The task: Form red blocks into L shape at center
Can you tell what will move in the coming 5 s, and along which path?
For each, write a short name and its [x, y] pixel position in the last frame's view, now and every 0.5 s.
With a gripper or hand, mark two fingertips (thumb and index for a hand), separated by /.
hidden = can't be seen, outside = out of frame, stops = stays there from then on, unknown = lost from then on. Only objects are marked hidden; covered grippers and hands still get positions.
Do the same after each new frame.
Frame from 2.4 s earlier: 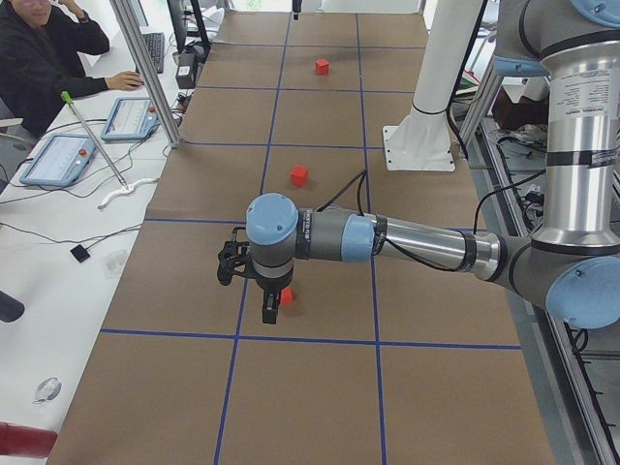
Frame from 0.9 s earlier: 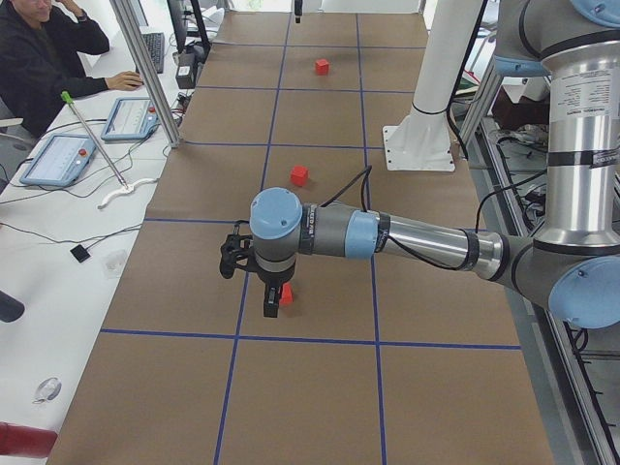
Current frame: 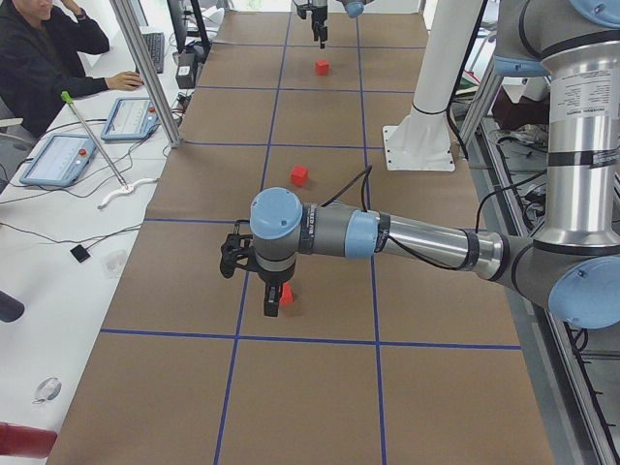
red cube: [322, 67] [322, 67] [321, 69] [319, 73] [316, 78] [314, 88] [312, 109] [310, 129] hidden hidden hidden
robot's left gripper: [273, 310]/[279, 274] [272, 308]/[279, 273] [272, 307]/[278, 272] [272, 306]/[278, 271] [272, 306]/[278, 271] [273, 304]/[279, 269] [268, 292]/[277, 257] [263, 251]/[272, 221] [266, 202]/[275, 176] [274, 184]/[284, 162] [278, 177]/[289, 157]
robot's right gripper: [323, 50]/[317, 42] [328, 59]/[321, 51] [326, 66]/[319, 58] [325, 70]/[319, 64] [321, 69]/[317, 65] [314, 96]/[313, 92] [312, 124]/[313, 118] [308, 137]/[311, 131] [309, 141]/[312, 134] stops

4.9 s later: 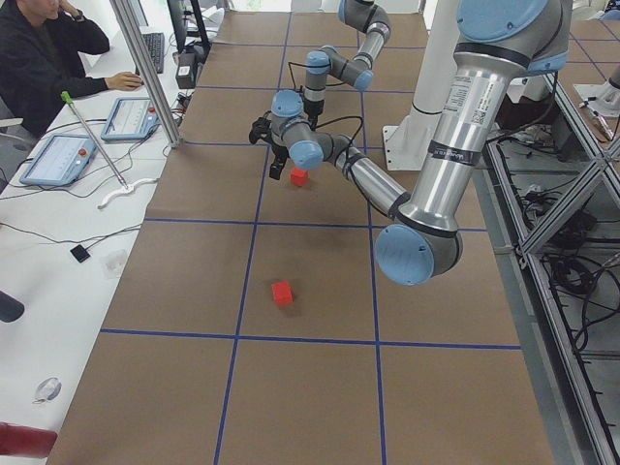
red cube: [299, 175] [299, 175] [299, 175] [299, 172] [298, 163] [296, 152] [292, 139] [289, 130] [291, 134] [293, 138] [294, 140]
robot's left gripper: [277, 178]/[288, 159] [285, 175]/[294, 156] [295, 177]/[302, 161] [294, 181]/[302, 165] [294, 180]/[298, 171] [291, 154]/[293, 145] [283, 134]/[284, 126] [286, 135]/[288, 127] [287, 139]/[289, 131] [288, 142]/[290, 135] [293, 144]/[294, 136]
robot's right gripper: [310, 144]/[313, 136] [307, 131]/[310, 121] [303, 100]/[306, 91] [303, 96]/[306, 87] [304, 94]/[307, 85] [306, 82]/[309, 73] [306, 73]/[308, 63] stops

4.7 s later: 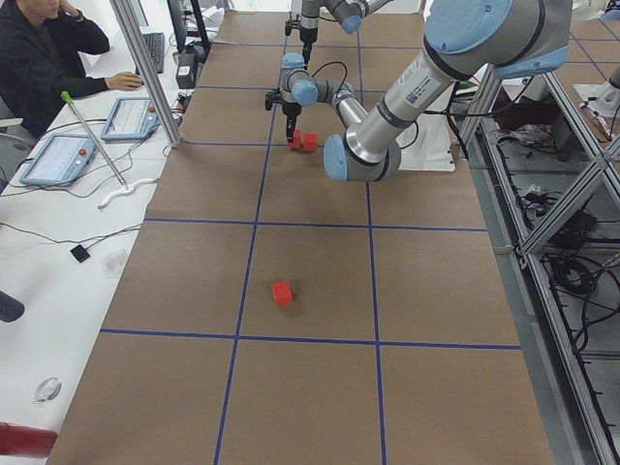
robot's left gripper: [290, 143]/[292, 135] [293, 144]/[295, 136] [293, 144]/[295, 137] [293, 144]/[295, 137] [294, 144]/[295, 137] [294, 146]/[296, 138] [294, 142]/[297, 129] [292, 140]/[295, 125] [280, 178]/[288, 161] [259, 244]/[267, 222] [256, 297]/[259, 270]

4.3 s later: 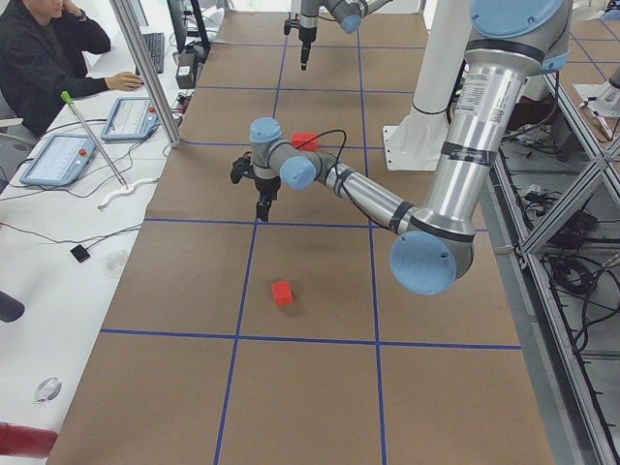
red cube: [282, 293] [282, 293] [282, 293] [282, 293] [282, 293] [282, 293] [282, 293] [282, 293] [281, 271] [280, 217] [282, 183]
human hand on the right: [60, 8]/[57, 0] [57, 9]/[54, 1] [54, 11]/[51, 2] [52, 12]/[49, 3] [51, 12]/[48, 4] [50, 13]/[48, 7] stops
robot's left gripper: [265, 221]/[274, 201] [254, 285]/[259, 259] [263, 308]/[263, 280] [269, 311]/[263, 283] [272, 307]/[264, 280] [283, 300]/[275, 274] [286, 304]/[278, 278] [284, 305]/[277, 281] [278, 292]/[274, 277] [278, 228]/[269, 216] [297, 173]/[284, 168]

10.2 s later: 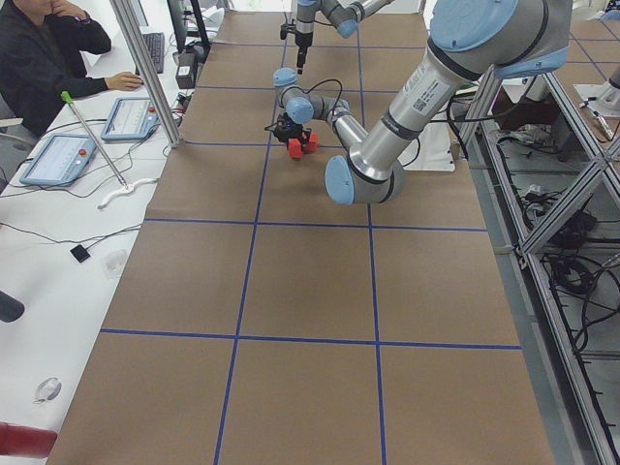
robot's left gripper: [302, 151]/[290, 150] [302, 151]/[290, 150] [306, 150]/[287, 148] [305, 146]/[285, 144] [309, 156]/[288, 152] [306, 165]/[285, 158] [307, 196]/[289, 180] [301, 241]/[292, 217] [287, 292]/[289, 261] [290, 298]/[294, 265] [292, 302]/[295, 269]
robot's right gripper: [301, 75]/[304, 65] [301, 75]/[304, 65] [301, 75]/[304, 65] [300, 76]/[303, 66] [299, 78]/[301, 68] [295, 72]/[298, 63] [289, 55]/[291, 47] [287, 37]/[289, 29] [291, 20]/[292, 12] [294, 18]/[294, 10] [297, 19]/[296, 11]

